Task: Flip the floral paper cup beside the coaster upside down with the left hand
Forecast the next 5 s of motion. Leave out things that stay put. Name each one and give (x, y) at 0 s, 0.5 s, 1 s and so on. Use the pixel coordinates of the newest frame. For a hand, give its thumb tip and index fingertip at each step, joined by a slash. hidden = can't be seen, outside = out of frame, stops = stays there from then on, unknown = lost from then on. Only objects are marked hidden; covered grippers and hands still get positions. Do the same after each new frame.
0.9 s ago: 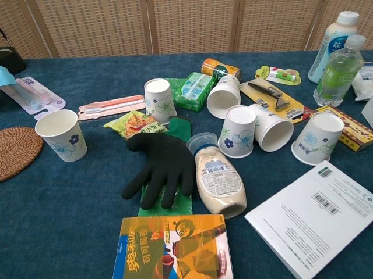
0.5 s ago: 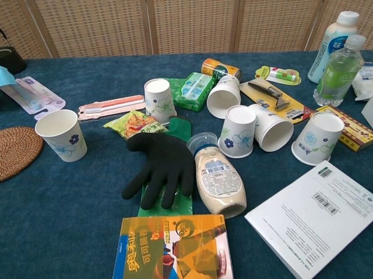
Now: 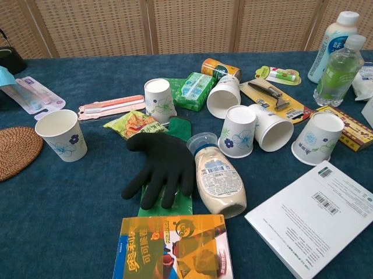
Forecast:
white floral paper cup: (62, 135) (62, 135) (62, 135) (62, 137) (54, 130) (42, 116) (54, 128) (69, 133) (76, 134) stops
left five-fingered robot hand: outside (6, 141)/(38, 94) (40, 148)/(65, 103) (59, 146)/(82, 112) (52, 138)/(76, 113) (40, 125)/(68, 105) (48, 136)/(79, 120) (67, 138)/(104, 116) (66, 131)/(102, 100) (32, 135)/(65, 101) (32, 140)/(62, 107)

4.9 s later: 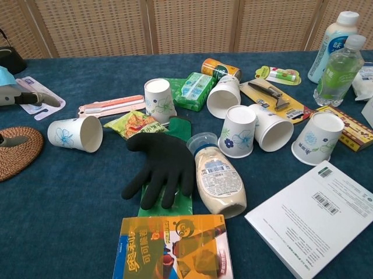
white floral paper cup: (76, 134) (76, 134) (74, 130) (65, 115) (54, 103) (52, 115) (59, 122) (69, 131) (75, 136) stops
left five-fingered robot hand: (29, 138)/(60, 105) (43, 144)/(71, 114) (51, 143)/(73, 115) (41, 122)/(64, 99) (27, 101)/(60, 86) (26, 109)/(62, 99) (34, 115)/(70, 105) (32, 113)/(79, 95) (19, 112)/(67, 80) (4, 113)/(43, 68) outside

